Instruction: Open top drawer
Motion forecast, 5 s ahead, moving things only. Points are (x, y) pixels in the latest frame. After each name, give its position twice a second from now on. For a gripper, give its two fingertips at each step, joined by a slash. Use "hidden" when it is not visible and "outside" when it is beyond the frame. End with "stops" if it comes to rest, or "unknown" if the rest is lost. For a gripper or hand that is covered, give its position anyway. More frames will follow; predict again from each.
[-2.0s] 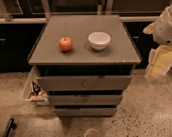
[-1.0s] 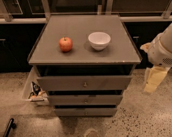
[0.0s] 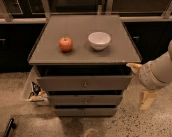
robot gripper: (127, 64)/(141, 110) (123, 65)/(138, 109) (119, 66)/(134, 108) (112, 67)/(125, 105) (109, 68)/(120, 103) (108, 69)/(117, 103) (107, 70)/(116, 104) (107, 70)/(114, 102) (107, 69)/(113, 101) (107, 68)/(112, 99) (106, 69)/(110, 97)

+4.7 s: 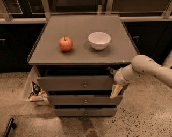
grey top drawer: (85, 78) (85, 78) (84, 79) (85, 81) (85, 81) (84, 81) (85, 81) (85, 82) (85, 83) stops
robot gripper: (107, 68)/(111, 98) (106, 70)/(109, 96) (105, 73)/(106, 90) (106, 78)/(107, 90) (107, 79)/(107, 89) (107, 78)/(108, 89) (108, 79)/(109, 89) (110, 81)/(110, 91) (111, 83)/(110, 93) (111, 83)/(110, 94) (111, 82)/(112, 97)

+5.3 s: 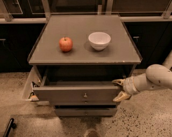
grey top drawer: (85, 84) (85, 86) (84, 88) (84, 88) (84, 88) (84, 91) (84, 94) (84, 97) stops
robot gripper: (112, 81)/(113, 101) (114, 87)/(115, 100) (115, 90)/(116, 101) (116, 92)/(116, 103) (116, 92)/(116, 103) (119, 97)/(120, 110) (121, 101)/(123, 116) (123, 108)/(126, 121) (123, 108)/(126, 121) (124, 105)/(128, 125) (124, 98)/(137, 136)

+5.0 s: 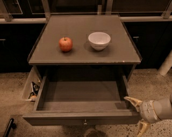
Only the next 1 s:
robot gripper: (124, 98)/(137, 136) (122, 90)/(135, 132) (117, 78)/(131, 119)

